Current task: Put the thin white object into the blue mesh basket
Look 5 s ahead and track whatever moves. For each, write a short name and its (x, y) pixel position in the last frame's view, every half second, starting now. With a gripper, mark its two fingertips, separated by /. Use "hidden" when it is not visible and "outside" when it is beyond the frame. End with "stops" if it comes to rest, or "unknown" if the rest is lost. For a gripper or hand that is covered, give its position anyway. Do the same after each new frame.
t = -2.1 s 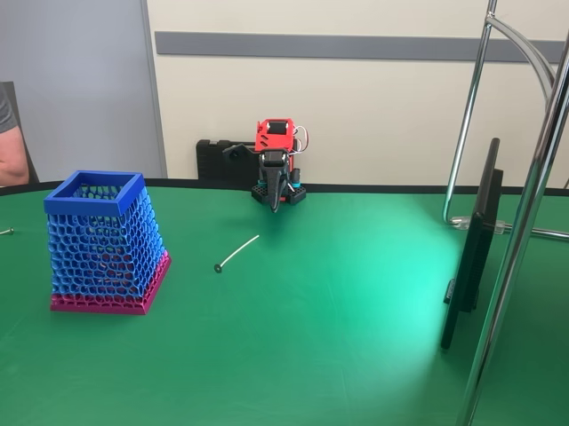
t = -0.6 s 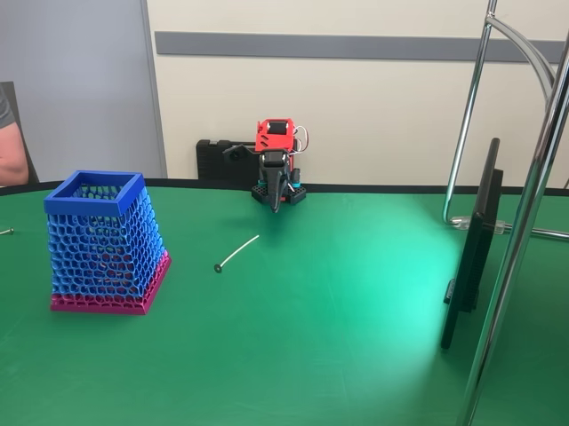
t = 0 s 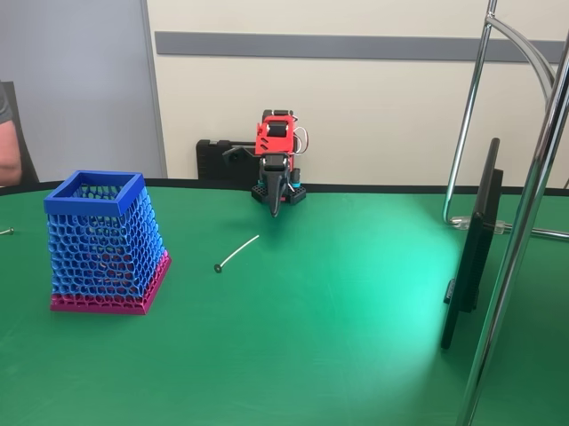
thin white stick with dark round head: (236, 252) (236, 252) (236, 252) (236, 252) (236, 252) (236, 252) (236, 252) (236, 252) (236, 252) (236, 252) (219, 229)
gripper: (273, 217)/(273, 217) (265, 215)/(265, 215) (255, 223)/(255, 223) (239, 243)/(241, 244) (227, 244)/(234, 245) (222, 245)/(230, 247) (218, 255)/(226, 258) (214, 261)/(223, 264) (215, 267)/(224, 269) (213, 271)/(221, 273) (213, 270)/(214, 270)

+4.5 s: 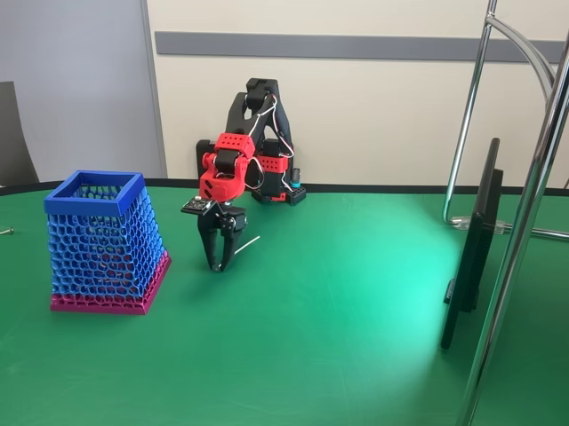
thin white stick with dark round head: (236, 252) (219, 229) (202, 205) (172, 170) (107, 122) (82, 146) (78, 160) (101, 163) (111, 188) (113, 229) (114, 253)
gripper: (213, 271)/(221, 273) (213, 270)/(214, 270) (189, 244)/(190, 244) (136, 115)/(138, 115) (83, 71)/(84, 71) (62, 98)/(62, 99) (51, 129)/(54, 132) (81, 133)/(87, 138) (115, 137)/(123, 141) (157, 151)/(165, 154) (217, 152)/(218, 152)

